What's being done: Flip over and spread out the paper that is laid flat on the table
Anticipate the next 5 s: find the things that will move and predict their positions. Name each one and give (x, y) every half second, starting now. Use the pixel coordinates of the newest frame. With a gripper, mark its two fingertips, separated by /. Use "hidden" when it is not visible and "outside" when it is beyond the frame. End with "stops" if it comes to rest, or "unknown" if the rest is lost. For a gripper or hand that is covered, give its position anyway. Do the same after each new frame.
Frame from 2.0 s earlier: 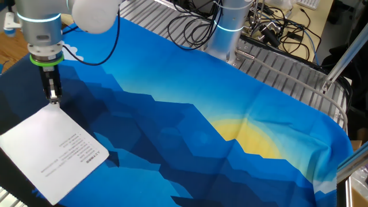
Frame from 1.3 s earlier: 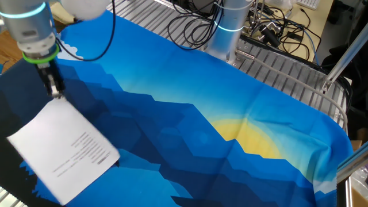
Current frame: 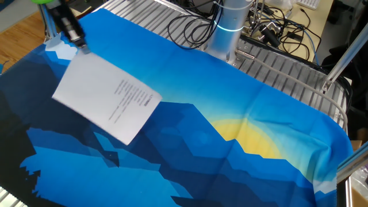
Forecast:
white printed paper sheet: (106, 97) (110, 96) (109, 98) (110, 100) (109, 99) (103, 97) (105, 87) (99, 62) (102, 52) (110, 54) (115, 58)
gripper: (88, 51)/(88, 51) (95, 51)/(95, 51) (95, 52)/(95, 52) (95, 51)/(95, 51) (96, 51)/(96, 51) (95, 52)/(95, 52) (90, 40)/(90, 40) (82, 12)/(82, 12) (88, 12)/(88, 12) (105, 35)/(105, 35) (110, 43)/(110, 43)

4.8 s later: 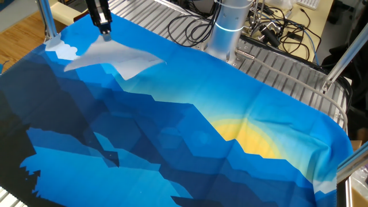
white printed paper sheet: (115, 57) (114, 60) (112, 62) (110, 64) (109, 64) (107, 66) (104, 70) (108, 70) (114, 75) (121, 84) (119, 93)
gripper: (107, 39)/(107, 39) (110, 44)/(110, 44) (110, 46)/(110, 46) (110, 46)/(110, 46) (109, 45)/(109, 45) (109, 45)/(109, 45) (109, 45)/(109, 45) (111, 47)/(111, 47) (123, 60)/(123, 60) (126, 71)/(126, 71) (125, 75)/(125, 75)

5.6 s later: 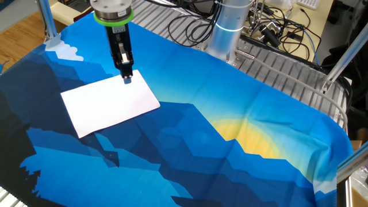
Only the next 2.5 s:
gripper: (127, 81)/(123, 72) (126, 78)/(125, 75) (124, 77)/(124, 77) (122, 77)/(122, 77) (115, 71)/(115, 71) (115, 71)/(115, 71)

